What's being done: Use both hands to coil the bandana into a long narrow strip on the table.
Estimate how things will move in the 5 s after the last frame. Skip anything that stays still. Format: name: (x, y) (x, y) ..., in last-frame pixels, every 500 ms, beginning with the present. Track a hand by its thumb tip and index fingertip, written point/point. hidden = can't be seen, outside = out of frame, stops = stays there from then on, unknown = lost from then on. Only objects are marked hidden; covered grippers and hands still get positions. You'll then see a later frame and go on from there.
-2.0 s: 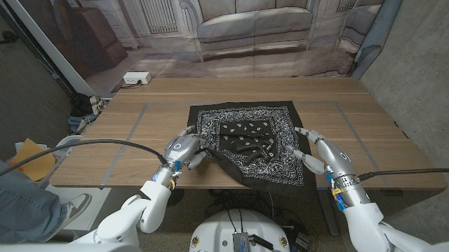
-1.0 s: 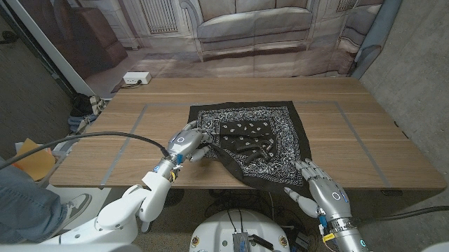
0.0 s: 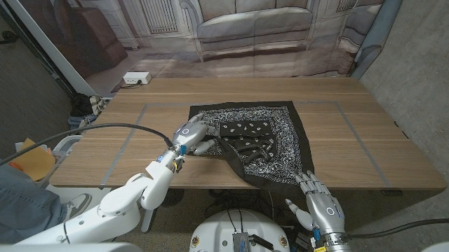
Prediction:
black paisley bandana: (254, 143) (254, 143) (254, 143) (254, 142) (254, 141) (253, 139) (252, 135) (251, 133) (250, 131) stops
left robot hand: (214, 141)/(217, 134) (214, 139)/(217, 133) (215, 140)/(218, 134) (216, 140)/(219, 135) (217, 141)/(219, 135) (215, 140)/(217, 134) (213, 136)/(215, 130) (211, 129)/(214, 123) (211, 122)/(213, 115) (215, 118)/(216, 112) (220, 114)/(220, 109)
right robot hand: (286, 200)/(295, 175) (286, 197)/(294, 175) (291, 197)/(294, 178) (295, 195)/(295, 178) (298, 186)/(297, 175) (299, 176)/(300, 170) (300, 164)/(303, 160) (300, 150)/(305, 146) (298, 137)/(304, 131) (295, 130)/(300, 123) (291, 125)/(296, 118)

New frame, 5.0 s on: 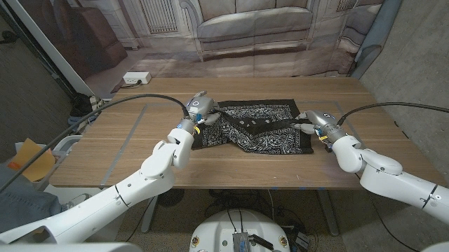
left robot hand: (220, 114)/(220, 109) (217, 115)/(216, 111) (214, 120)/(210, 113) (212, 123)/(209, 110) (212, 120)/(204, 102) (213, 120)/(201, 98) (217, 129)/(207, 105) (220, 138)/(212, 116) (221, 142)/(214, 123) (222, 142)/(218, 124) (222, 141)/(219, 125)
right robot hand: (291, 125)/(296, 118) (290, 126)/(297, 118) (290, 127)/(297, 120) (292, 130)/(295, 120) (290, 127)/(293, 113) (287, 124)/(291, 106) (285, 130)/(289, 110) (283, 142)/(285, 120) (279, 149)/(282, 128) (279, 150)/(281, 131) (278, 148)/(281, 132)

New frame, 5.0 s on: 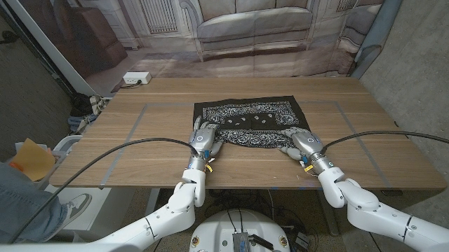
black paisley bandana: (253, 124) (253, 124) (251, 123) (250, 121) (248, 117) (247, 112) (246, 110) (241, 109) stops
left robot hand: (222, 141)/(219, 125) (218, 137)/(217, 130) (218, 132)/(216, 126) (218, 126)/(216, 120) (215, 119)/(213, 113) (210, 111)/(210, 105) (207, 104)/(208, 99) (204, 100)/(201, 96) (201, 97)/(196, 94) (202, 100)/(197, 97) (203, 103)/(198, 100)
right robot hand: (278, 148)/(281, 132) (280, 146)/(282, 137) (281, 142)/(281, 135) (281, 135)/(282, 129) (280, 128)/(282, 122) (278, 119)/(282, 114) (276, 111)/(280, 106) (272, 101)/(274, 96) (266, 92)/(269, 88) (268, 96)/(272, 91) (270, 99)/(274, 94)

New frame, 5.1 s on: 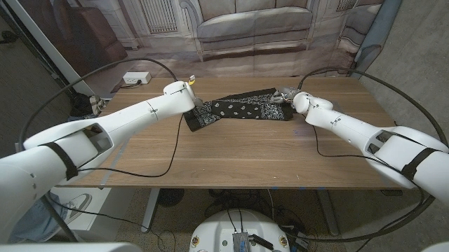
black paisley bandana: (239, 108) (242, 109) (245, 111) (248, 113) stops
left robot hand: (203, 104)/(199, 100) (206, 110)/(201, 105) (207, 114)/(201, 108) (206, 116)/(200, 109) (203, 113)/(192, 99) (205, 112)/(193, 90) (210, 118)/(203, 93) (213, 126)/(210, 100) stops
right robot hand: (271, 99)/(275, 94) (273, 106)/(278, 100) (277, 112)/(281, 105) (279, 118)/(283, 109) (282, 112)/(283, 102) (277, 111)/(279, 96) (267, 117)/(273, 100) (262, 125)/(268, 107) (263, 129)/(265, 111) (265, 131)/(268, 112) (267, 133)/(269, 114)

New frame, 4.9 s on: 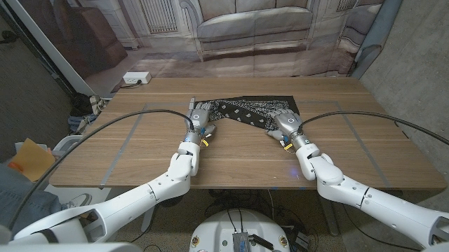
left robot hand: (215, 126)/(210, 104) (215, 125)/(210, 104) (216, 125)/(212, 103) (215, 122)/(213, 102) (215, 119)/(213, 102) (213, 114)/(213, 103) (213, 114)/(213, 101) (214, 120)/(213, 101) (215, 122)/(214, 104) (215, 119)/(215, 104) (214, 117)/(214, 107)
right robot hand: (267, 133)/(269, 113) (270, 131)/(272, 115) (272, 130)/(273, 115) (272, 129)/(273, 115) (271, 127)/(274, 115) (273, 125)/(276, 116) stops

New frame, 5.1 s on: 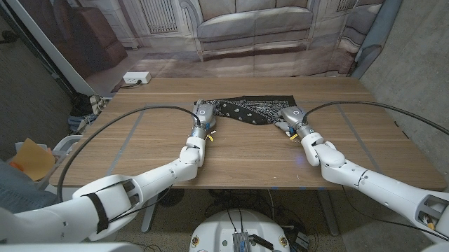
black paisley bandana: (249, 111) (248, 111) (248, 113) (250, 117) (251, 120) (253, 124) (249, 122) (247, 119) (245, 116) (242, 113) (240, 109)
left robot hand: (214, 117)/(213, 107) (213, 114)/(213, 105) (212, 115)/(212, 107) (212, 120)/(211, 111) (212, 125)/(211, 116) (213, 129)/(211, 120) (212, 124)/(210, 114) (212, 119)/(208, 111) (212, 114)/(207, 108) (209, 108)/(205, 103) (207, 102)/(203, 97)
right robot hand: (275, 123)/(278, 113) (276, 121)/(280, 112) (279, 122)/(283, 114) (283, 126)/(286, 117) (287, 129)/(290, 121) (289, 133)/(293, 123) (285, 125)/(288, 115) (282, 115)/(286, 106) (279, 105)/(283, 98) (277, 103)/(282, 95) (275, 101)/(280, 92)

